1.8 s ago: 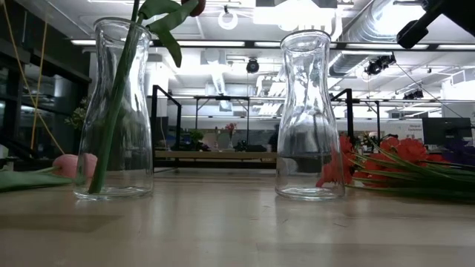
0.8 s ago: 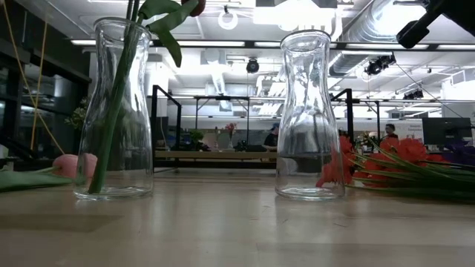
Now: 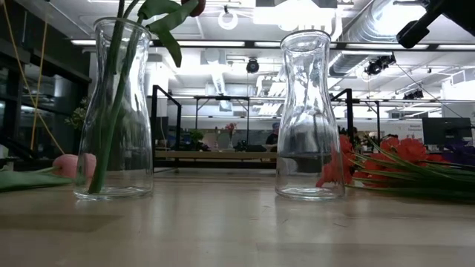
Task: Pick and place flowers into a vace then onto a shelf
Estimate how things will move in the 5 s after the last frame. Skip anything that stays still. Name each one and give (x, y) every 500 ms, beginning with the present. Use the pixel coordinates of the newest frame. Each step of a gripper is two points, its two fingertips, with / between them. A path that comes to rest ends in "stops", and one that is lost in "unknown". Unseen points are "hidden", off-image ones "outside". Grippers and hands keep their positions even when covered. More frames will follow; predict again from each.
flower with thin green stem: (111, 63) (120, 74) (125, 93) stops
robot's left gripper: outside outside outside outside outside outside/(10, 78) outside outside outside outside outside

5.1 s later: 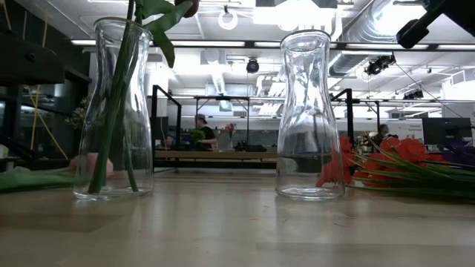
pink tulip: (53, 174) (40, 129) (44, 71) (46, 36) hidden hidden hidden hidden hidden hidden hidden

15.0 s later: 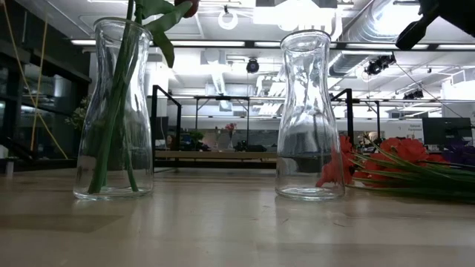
pink tulip: hidden (114, 7) (117, 17) (116, 32) (114, 46) (112, 60) (107, 81) (106, 90) stops

